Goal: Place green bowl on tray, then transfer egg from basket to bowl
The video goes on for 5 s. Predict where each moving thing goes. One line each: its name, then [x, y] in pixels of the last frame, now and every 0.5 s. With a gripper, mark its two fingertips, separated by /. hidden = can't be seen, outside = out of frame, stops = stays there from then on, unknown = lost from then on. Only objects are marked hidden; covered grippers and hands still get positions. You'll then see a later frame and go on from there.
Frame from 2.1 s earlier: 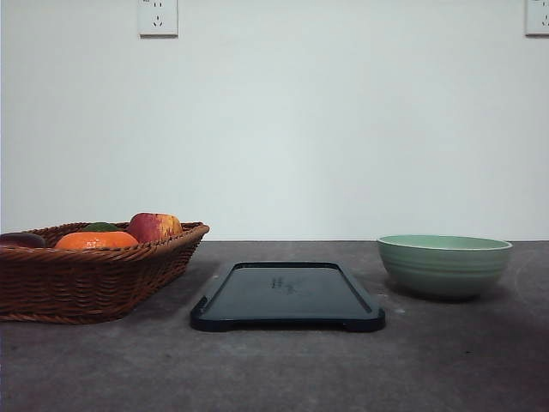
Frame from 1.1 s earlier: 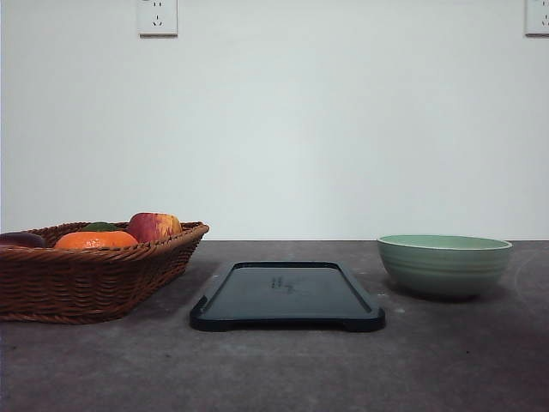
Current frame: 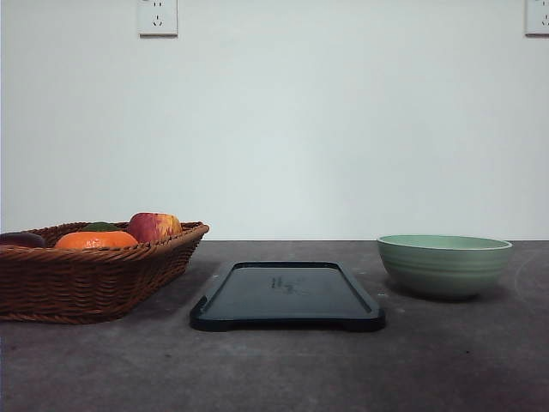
green bowl: [444, 267] [444, 267] [444, 267] [444, 267] [444, 267] [444, 267] [407, 217] [369, 166] [292, 176] [278, 237] [281, 255]
robot's left gripper: outside [32, 77]/[32, 77] [51, 132]/[57, 129] [42, 131]/[75, 116] stops
robot's right gripper: outside [499, 114]/[500, 114] [469, 152]/[471, 153] [465, 151]/[496, 165] [498, 161]/[534, 172] [481, 231]/[507, 237] [495, 264]/[495, 264] [451, 178]/[451, 178] [325, 183]/[325, 183] [320, 246]/[320, 246] [315, 248]/[324, 249]

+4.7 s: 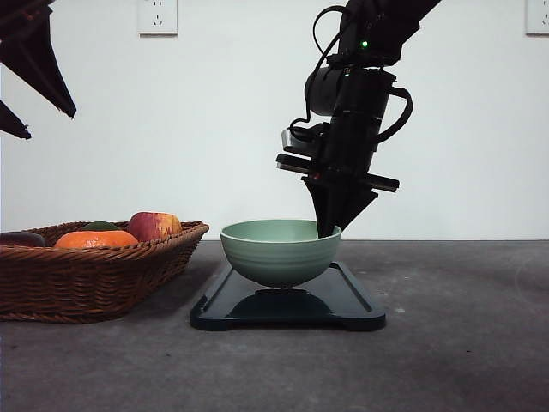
brown egg: hidden hidden hidden hidden hidden hidden hidden hidden hidden [94, 207] [154, 165]
robot's left gripper: [42, 131]/[74, 116] [42, 132]/[74, 117] [41, 132]/[74, 117] [42, 132]/[74, 117] [52, 130]/[84, 115] [90, 169]/[124, 155] [94, 240]/[130, 233] [89, 268]/[125, 263] [102, 267]/[121, 264] [95, 265]/[113, 263] [144, 161]/[159, 155]
robot's right gripper: [320, 249]/[320, 249] [316, 246]/[325, 247] [312, 170]/[321, 172] [345, 178]/[354, 181] [435, 222]/[446, 225] [436, 200]/[447, 203] [430, 190]/[440, 194] stops

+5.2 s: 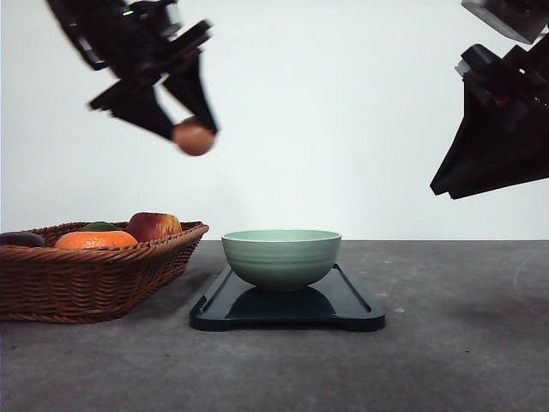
robot's left gripper: [195, 144]/[210, 136] [275, 172]/[290, 169] [283, 230]/[298, 229] [286, 257]/[306, 257] [284, 256]/[305, 256] [269, 204]/[290, 199] [188, 149]/[210, 140] [80, 167]/[106, 157] [75, 189]/[76, 188] [73, 186]/[74, 186] outside

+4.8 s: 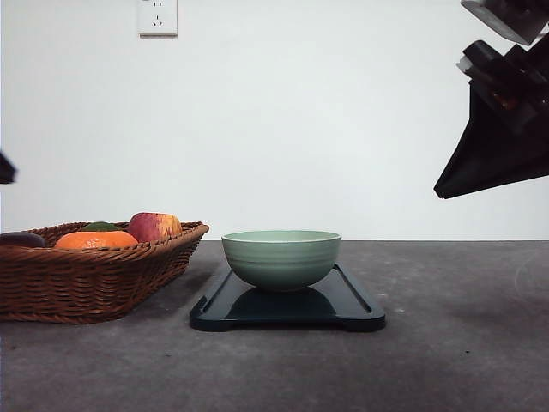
robot's left gripper: [26, 176]/[27, 175] outside outside stops
robot's right gripper: [432, 193]/[433, 193] [432, 193]/[433, 193] [432, 192]/[433, 192] [432, 192]/[433, 192] [529, 186]/[530, 186] outside outside stops

